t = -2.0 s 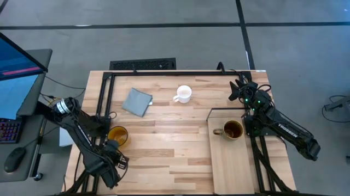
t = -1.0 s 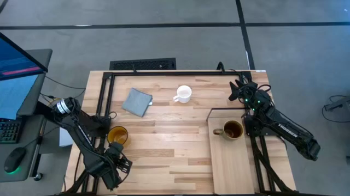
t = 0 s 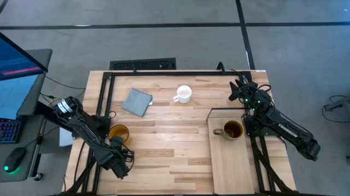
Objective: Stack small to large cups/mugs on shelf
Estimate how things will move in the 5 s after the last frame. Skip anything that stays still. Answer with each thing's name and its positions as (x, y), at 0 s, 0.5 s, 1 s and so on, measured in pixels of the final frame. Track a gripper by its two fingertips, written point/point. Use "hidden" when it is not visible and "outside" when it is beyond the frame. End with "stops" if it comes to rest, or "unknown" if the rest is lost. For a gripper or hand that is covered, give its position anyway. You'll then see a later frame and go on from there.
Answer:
amber glass mug: (120, 136) (120, 136) (120, 135) (121, 135) (126, 133) (131, 131) (155, 127) (182, 129) (195, 135) (208, 141) (223, 144)
robot's left gripper: (114, 151)/(122, 153) (114, 146)/(122, 147) (114, 144)/(122, 145) (115, 144)/(122, 145) (117, 144)/(120, 145) (127, 140)/(130, 141) (149, 133)/(151, 135) (174, 134)/(175, 136) (184, 138)/(185, 140) (197, 142)/(198, 146) (214, 146)/(215, 150)

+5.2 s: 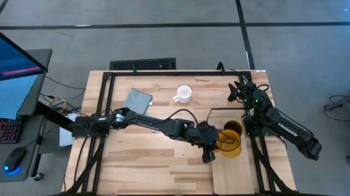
amber glass mug: (228, 144) (227, 151) (225, 154) (225, 153) (225, 154) (226, 156) (228, 156) (230, 157) stops
robot's left gripper: (217, 144)/(218, 148) (214, 151)/(215, 154) (214, 153)/(215, 157) (214, 152)/(214, 156) (214, 155)/(214, 158) (216, 154)/(216, 159) (217, 155)/(218, 161) (221, 152)/(221, 157) (221, 152)/(221, 155) stops

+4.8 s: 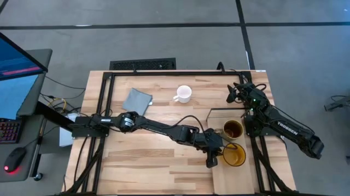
robot's left gripper: (222, 150)/(222, 154) (219, 146)/(219, 149) (218, 147)/(219, 150) (218, 148)/(219, 151) (209, 136)/(210, 139) (198, 123)/(200, 126) (178, 108)/(179, 111) (169, 105)/(171, 109) (165, 103)/(167, 107) (160, 91)/(162, 93) (155, 85)/(158, 86)

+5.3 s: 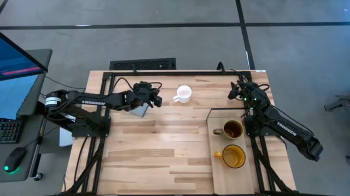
robot's left gripper: (157, 88)/(160, 90) (158, 90)/(162, 93) (159, 92)/(163, 94) (163, 94)/(166, 98) (174, 96)/(177, 101) (172, 94)/(176, 99) (173, 94)/(176, 98) (176, 95)/(179, 100) (181, 95)/(183, 100) (180, 99)/(182, 102) (180, 100)/(181, 101)

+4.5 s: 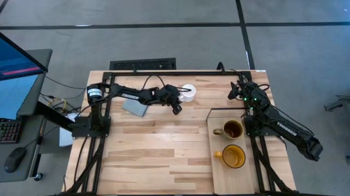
small white cup: (187, 93) (186, 92) (183, 95) (181, 107) (183, 127) (187, 143) (187, 156) (189, 164) (197, 168) (206, 172) (207, 172)
robot's left gripper: (180, 99)/(182, 102) (180, 100)/(181, 101) (182, 104)/(182, 105) (185, 118)/(185, 118) (188, 137)/(188, 137) (192, 157)/(192, 157) (177, 172)/(177, 172) (173, 176)/(173, 176) (178, 179)/(178, 179) (188, 180)/(188, 180) (195, 180)/(195, 180)

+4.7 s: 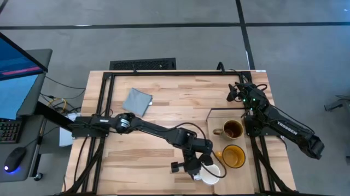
small white cup: (209, 174) (206, 172) (203, 169) stops
robot's left gripper: (193, 180)/(193, 180) (193, 179)/(193, 179) (186, 176)/(186, 176) (187, 173)/(187, 173) (188, 173)/(186, 174) (188, 172)/(187, 173) (188, 170)/(183, 174) (181, 161)/(176, 169) (167, 143)/(165, 154) (176, 118)/(180, 131) (163, 118)/(173, 126)

